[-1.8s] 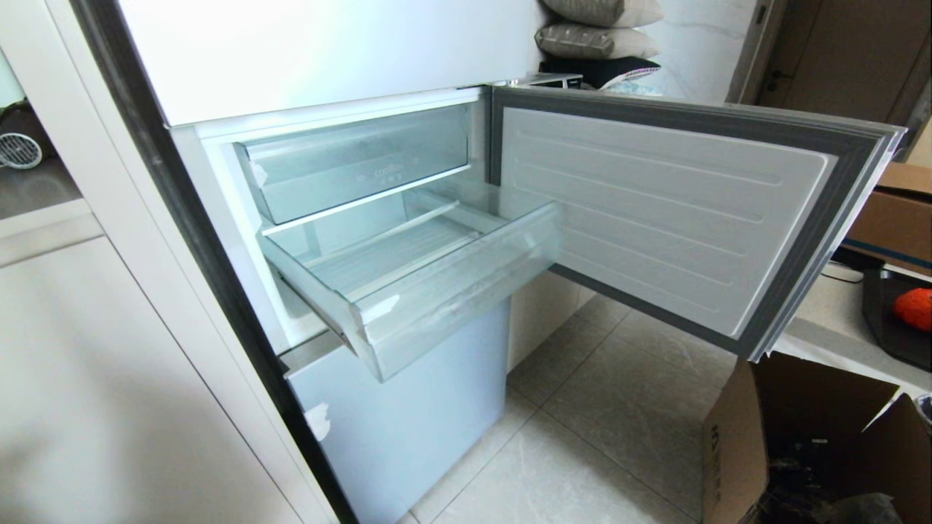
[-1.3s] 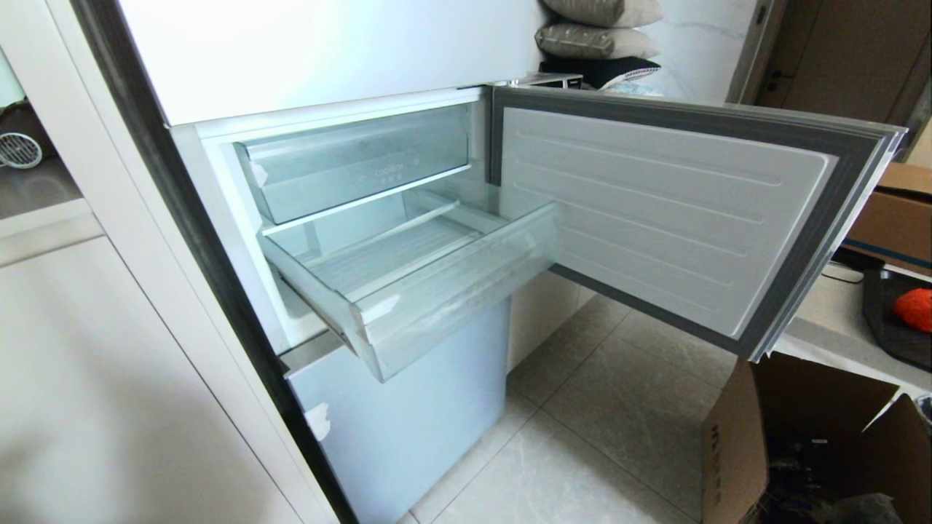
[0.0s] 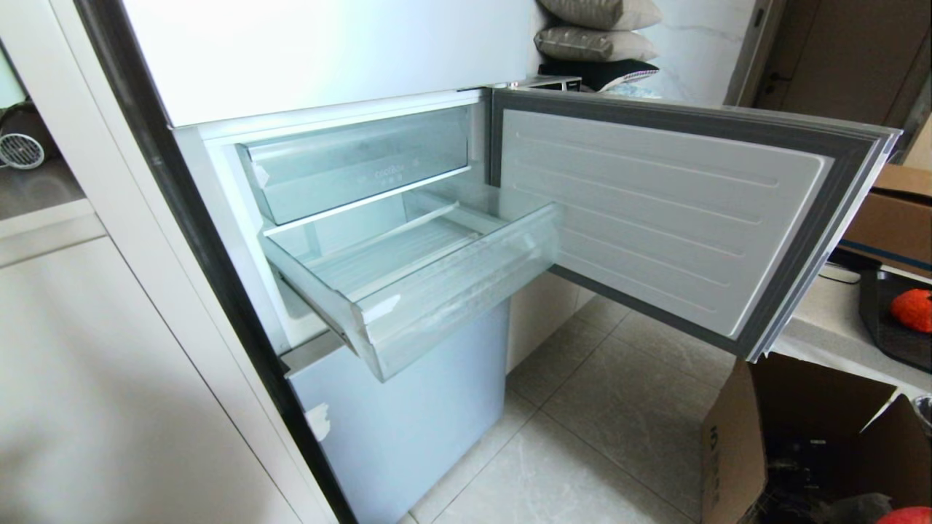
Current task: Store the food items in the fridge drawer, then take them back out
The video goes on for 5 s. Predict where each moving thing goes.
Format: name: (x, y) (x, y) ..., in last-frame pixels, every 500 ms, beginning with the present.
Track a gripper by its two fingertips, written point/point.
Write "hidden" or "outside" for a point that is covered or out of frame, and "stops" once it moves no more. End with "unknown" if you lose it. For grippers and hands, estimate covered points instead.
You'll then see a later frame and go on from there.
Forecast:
red apple: (912, 523) hidden hidden hidden hidden hidden hidden hidden hidden (931, 297) (884, 218)
clear plastic fridge drawer: (415, 274) (415, 274) (415, 274) (477, 269) (606, 282) (750, 299) (831, 321) stops
robot's right gripper: outside outside outside outside outside outside outside outside outside outside (868, 198)/(931, 212)

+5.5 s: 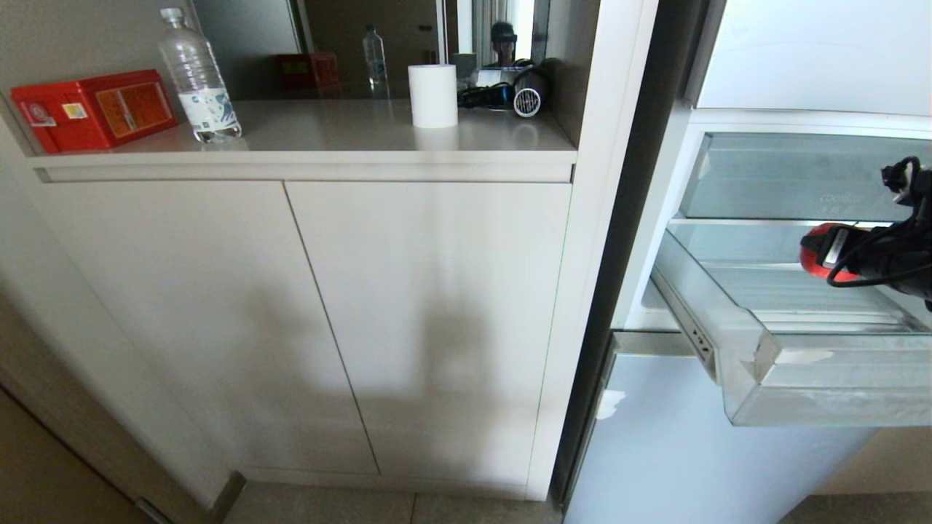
red apple: (834, 253) (809, 279) (773, 310) (759, 310) (749, 311) (736, 311) (687, 302) (598, 286) (475, 280) (371, 289) (333, 295)
clear plastic fridge drawer: (834, 323) (834, 323) (834, 323) (834, 323) (834, 323) (834, 323) (790, 311) (694, 290) (550, 274) (431, 273) (390, 278)
robot's right gripper: (819, 243)/(876, 256) (800, 264)/(863, 278) (797, 262)/(871, 281) (881, 267)/(923, 280) outside outside outside stops

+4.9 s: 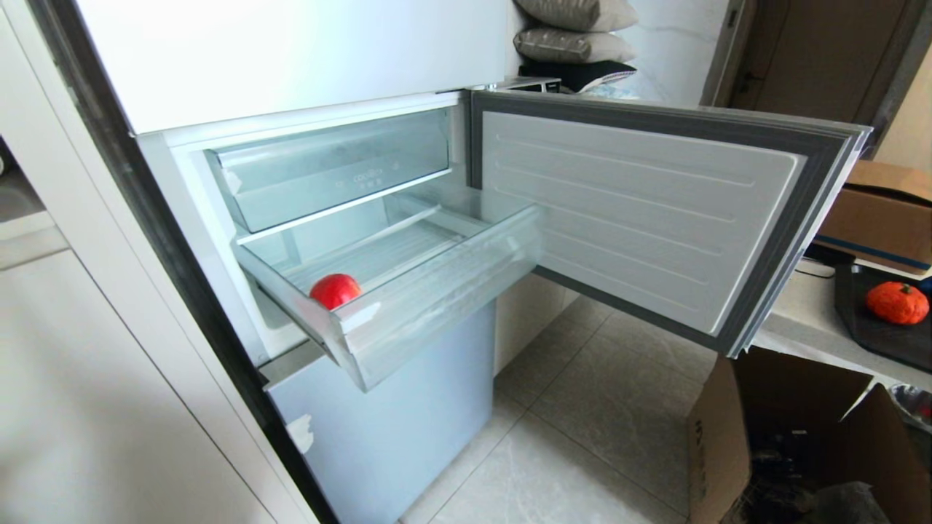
robot's right gripper: outside outside outside outside (921, 299)/outside (908, 290)/outside (898, 286)/outside (889, 285)/outside (879, 292)/outside (870, 296)/outside (877, 298)/(927, 309)

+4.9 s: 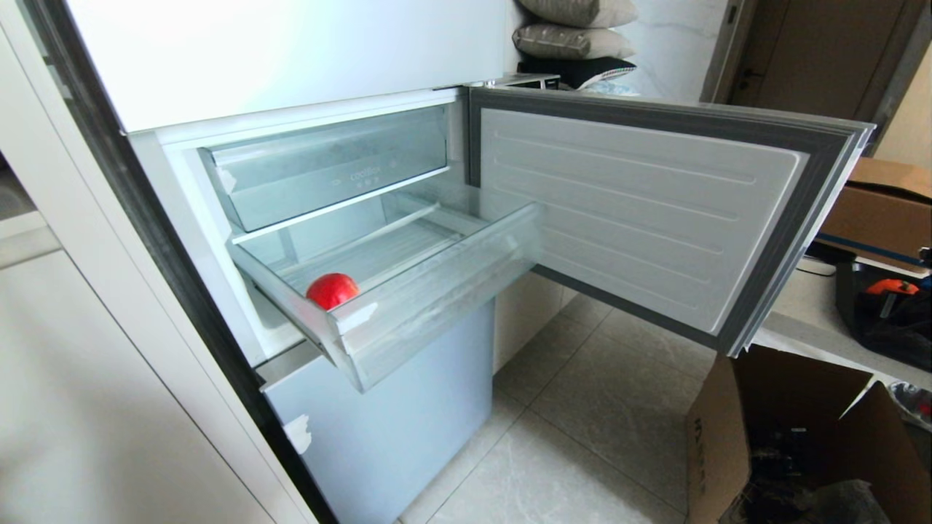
red apple: (333, 295) (333, 295) (333, 295) (333, 295) (333, 295) (333, 295) (333, 295) (333, 295) (424, 293) (521, 291) (617, 288)
small orange pumpkin: (899, 298) (906, 298) (930, 336) (914, 485) hidden hidden hidden hidden hidden hidden hidden
clear plastic fridge drawer: (390, 278) (390, 278) (390, 278) (390, 278) (390, 278) (390, 278) (390, 278) (390, 278) (495, 283) (606, 288) (718, 293)
robot's right gripper: (876, 299)/(928, 309) (887, 298)/outside (929, 330)/outside (880, 496)/outside outside outside outside outside stops

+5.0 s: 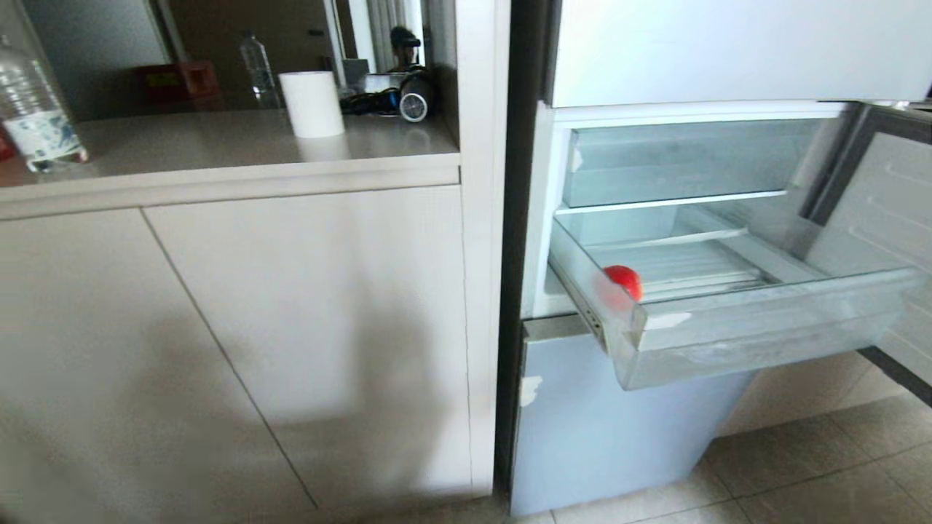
red apple: (617, 288) (672, 299) (727, 310) stops
small orange pumpkin: hidden hidden hidden hidden hidden (923, 246) (840, 246) (820, 261) (794, 296) (781, 314) (781, 314)
clear plastic fridge drawer: (718, 293) (774, 307) (830, 322) stops
robot's right gripper: outside outside outside outside outside (895, 242)/outside (813, 245)/(875, 256) (794, 257)/(860, 270) (808, 252)/(870, 265) outside outside

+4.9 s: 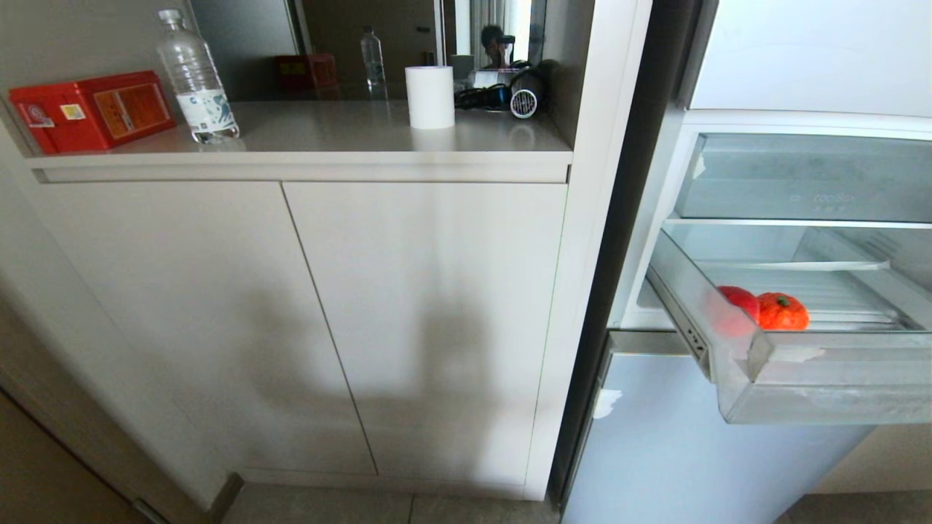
red apple: (731, 310) (731, 310) (704, 281) (681, 253) (676, 244) stops
small orange pumpkin: (781, 314) (781, 314) (742, 283) (713, 254) (700, 245) stops
clear plastic fridge drawer: (830, 322) (830, 322) (809, 292) (790, 266) (781, 256) stops
robot's right gripper: outside (893, 389)/(895, 389) (826, 335)/(828, 335) (780, 285)/(781, 285) (765, 275)/(766, 275) (762, 292)/(764, 293) (752, 288)/(753, 289) (746, 284)/(747, 284) (772, 311)/(773, 311) (897, 399)/(899, 399) outside

